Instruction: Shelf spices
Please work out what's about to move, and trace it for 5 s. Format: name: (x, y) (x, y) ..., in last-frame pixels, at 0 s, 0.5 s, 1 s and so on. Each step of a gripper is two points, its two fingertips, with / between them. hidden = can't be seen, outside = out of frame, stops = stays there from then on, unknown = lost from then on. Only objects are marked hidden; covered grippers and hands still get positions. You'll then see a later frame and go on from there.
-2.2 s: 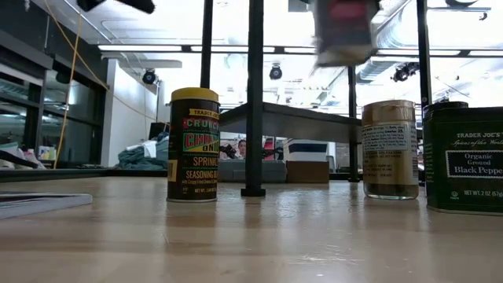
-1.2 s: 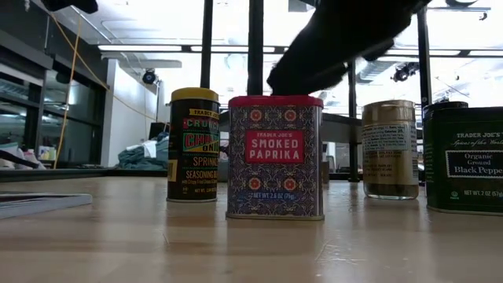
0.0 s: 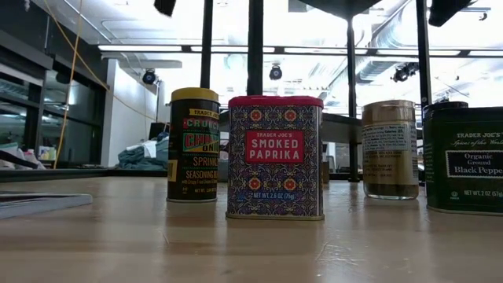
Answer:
black shelf rack: (313, 82) (312, 82) (310, 82) (302, 82) (291, 82) (284, 82) (284, 82) (284, 82) (282, 82) (273, 82) (264, 82)
robot's left gripper: outside (301, 20)/(301, 20) (256, 1)/(257, 1) (218, 11)/(218, 11) (187, 10)/(187, 10) outside (172, 6)/(172, 6) (214, 48)/(214, 48) (219, 58)/(219, 58) (215, 58)/(215, 58) (186, 37)/(186, 37)
robot's right gripper: (433, 27)/(433, 27) outside outside outside outside (447, 9)/(447, 9) (402, 6)/(402, 6) (389, 3)/(389, 3) outside outside outside

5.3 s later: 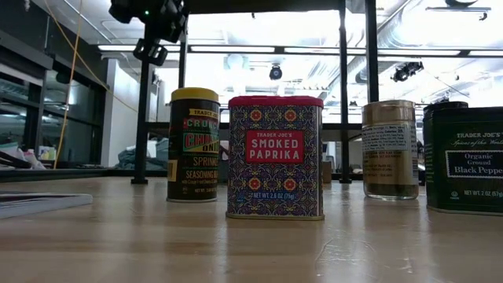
robot's left gripper: (182, 37)/(182, 37) outside outside outside outside outside outside outside outside outside (91, 36)/(90, 28)
robot's right gripper: outside outside outside outside (465, 55)/(465, 55) (392, 63)/(392, 63) (383, 68)/(383, 68) (371, 77)/(371, 77) (365, 71)/(365, 71) outside outside

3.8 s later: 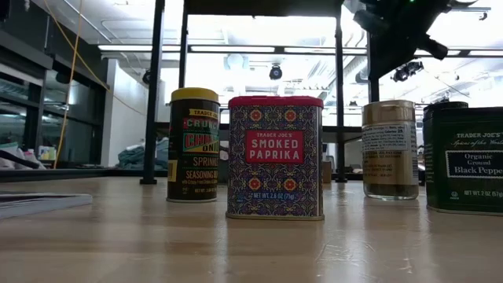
yellow-lidded seasoning can: (193, 145) (193, 145) (193, 145) (193, 145) (193, 145) (193, 145) (193, 145) (176, 145) (141, 145) stops
robot's left gripper: outside outside outside (101, 47)/(101, 46) outside outside (276, 54)/(276, 54) (225, 107)/(225, 107) (196, 107)/(196, 107) (292, 23)/(292, 23) (293, 55)/(293, 55)
robot's right gripper: (370, 80)/(370, 80) (398, 13)/(398, 13) outside outside outside outside outside outside outside outside outside

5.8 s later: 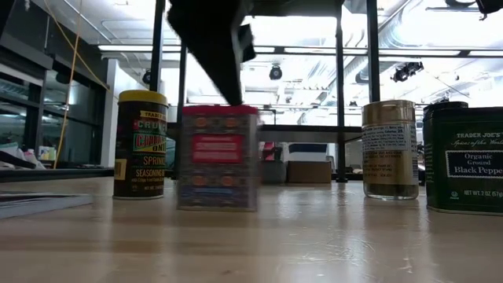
smoked paprika tin: (219, 158) (196, 158) (196, 158) (196, 158) (196, 158) (210, 158) (234, 158) (259, 157) stops
green black pepper tin: (475, 160) (475, 160) (475, 160) (475, 160) (475, 160) (475, 160) (475, 160) (475, 160) (471, 160) (380, 160) (339, 160)
robot's left gripper: (232, 116)/(232, 116) (209, 119)/(209, 119) (209, 121)/(209, 121) (210, 121)/(210, 121) (210, 121)/(210, 121) (213, 121)/(213, 121) (328, 59)/(328, 59) (303, 33)/(303, 33) (200, 112)/(200, 112) (243, 106)/(243, 106) (241, 115)/(241, 115)
robot's right gripper: outside outside outside outside outside outside outside outside outside (416, 161)/(416, 161) (377, 106)/(377, 106)

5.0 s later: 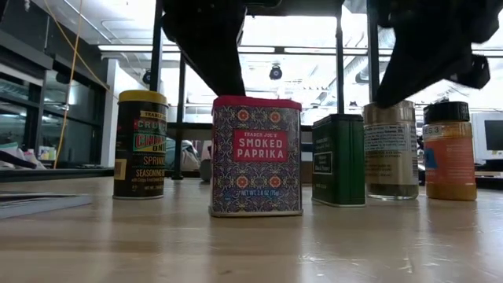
smoked paprika tin: (256, 156) (255, 157) (303, 155) (316, 155) (319, 155) (319, 155) (319, 155) (319, 155) (319, 155) (330, 155) (384, 158)
green black pepper tin: (339, 160) (339, 160) (339, 160) hidden hidden hidden hidden (244, 156) stops
gold-lidded glass spice jar: (390, 150) (390, 150) (390, 150) (390, 150) (387, 150) (384, 149) hidden (275, 142) (275, 142) hidden hidden
robot's left gripper: (241, 115)/(241, 115) (244, 99)/(244, 99) (285, 100)/(285, 100) outside outside outside outside outside (187, 81)/(187, 81) (275, 124)/(275, 124) (393, 4)/(393, 4)
robot's right gripper: (377, 106)/(377, 106) (380, 81)/(380, 81) (464, 74)/(464, 74) (431, 79)/(431, 79) (400, 100)/(400, 100) (400, 123)/(400, 123) (299, 106)/(299, 106) (379, 81)/(379, 81) (489, 81)/(489, 81) outside (472, 29)/(472, 29)

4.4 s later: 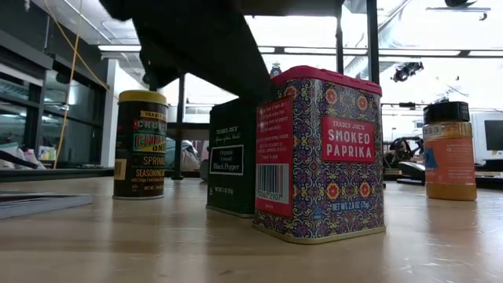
smoked paprika tin: (319, 155) (373, 157) (426, 159) (476, 162) (495, 163) stops
yellow-lidded seasoning can: (141, 145) (141, 145) (141, 145) (141, 145) (141, 145) (147, 144) (156, 143) (164, 141) (143, 138) (139, 138) (139, 138)
green black pepper tin: (244, 156) (244, 156) (244, 156) (244, 156) (244, 156) (234, 156) (219, 156) (207, 156) stops
gold-lidded glass spice jar: hidden hidden (349, 142) (349, 142) (321, 142) (283, 141) (253, 140) (230, 139) stops
robot's left gripper: (265, 102)/(265, 102) (409, 55)/(409, 55) outside outside outside outside (84, 73)/(84, 73) (183, 95)/(183, 95) outside (125, 37)/(125, 37) (124, 44)/(124, 44)
robot's right gripper: outside (496, 42)/(496, 42) (404, 75)/(404, 75) (462, 136)/(462, 136) (380, 106)/(380, 106) (269, 109)/(269, 109) (311, 80)/(311, 80) (359, 53)/(359, 53) (377, 31)/(377, 31) (385, 58)/(385, 58) (365, 50)/(365, 50)

